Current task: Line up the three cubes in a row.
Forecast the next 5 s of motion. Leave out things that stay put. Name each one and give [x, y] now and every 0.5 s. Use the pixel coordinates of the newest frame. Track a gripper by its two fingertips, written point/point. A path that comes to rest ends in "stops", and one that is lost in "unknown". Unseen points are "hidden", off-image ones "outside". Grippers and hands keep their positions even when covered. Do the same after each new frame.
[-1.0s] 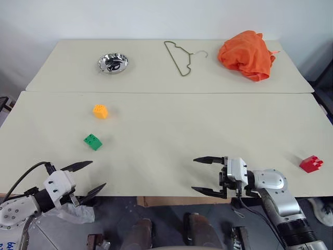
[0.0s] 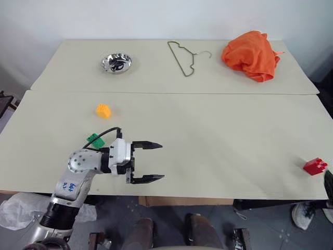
red toy block: [315, 167] [313, 165] [298, 158] [263, 140] [227, 122] [198, 146] [196, 146] [195, 146] [195, 146] [196, 146] [199, 146]
green toy block: [96, 142] [95, 142] [94, 142] [93, 143] [92, 144] [93, 142] [92, 143] [92, 143] [92, 143] [105, 142] [139, 139]
left gripper: [163, 146]/[165, 176] [163, 146]/[165, 174] [159, 146]/[162, 174] [155, 145]/[159, 171] [151, 143]/[157, 169] [134, 152]/[144, 176] [126, 148]/[139, 171] [106, 144]/[121, 163] [89, 139]/[106, 154] [103, 136]/[116, 147] [140, 132]/[146, 145]
right gripper: [327, 170]/[332, 180] [321, 160]/[332, 171] [299, 150]/[308, 161] [264, 134]/[266, 144] [229, 118]/[224, 127] [198, 139]/[197, 151] [192, 137]/[194, 158] [202, 131]/[203, 156] [212, 133]/[211, 159] [219, 135]/[216, 162] [226, 135]/[221, 161]

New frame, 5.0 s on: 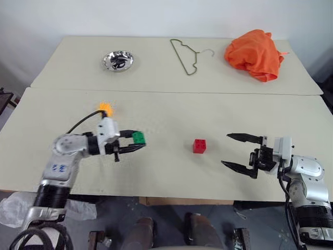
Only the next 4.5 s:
green toy block: [139, 139] [159, 143] [157, 145] [156, 145] [158, 145] [157, 145] stops
yellow toy block: [106, 110] [104, 110] [103, 110] [102, 111] [105, 110] [102, 111] [104, 117] [115, 150] [126, 142] [124, 144]
left gripper: [140, 132]/[146, 145] [160, 136]/[164, 148] [153, 123]/[157, 145] [112, 117]/[124, 131] [80, 106]/[101, 111] [91, 106]/[108, 108] [99, 114]/[110, 118] [116, 142]/[118, 155] [126, 134]/[127, 148] [116, 133]/[116, 154]
right gripper: [226, 135]/[221, 161] [231, 141]/[223, 167] [226, 141]/[219, 167] [217, 139]/[210, 167] [207, 137]/[202, 166] [205, 138]/[199, 166] [207, 138]/[201, 166] [215, 138]/[209, 166] [216, 137]/[210, 165] [216, 134]/[213, 164]

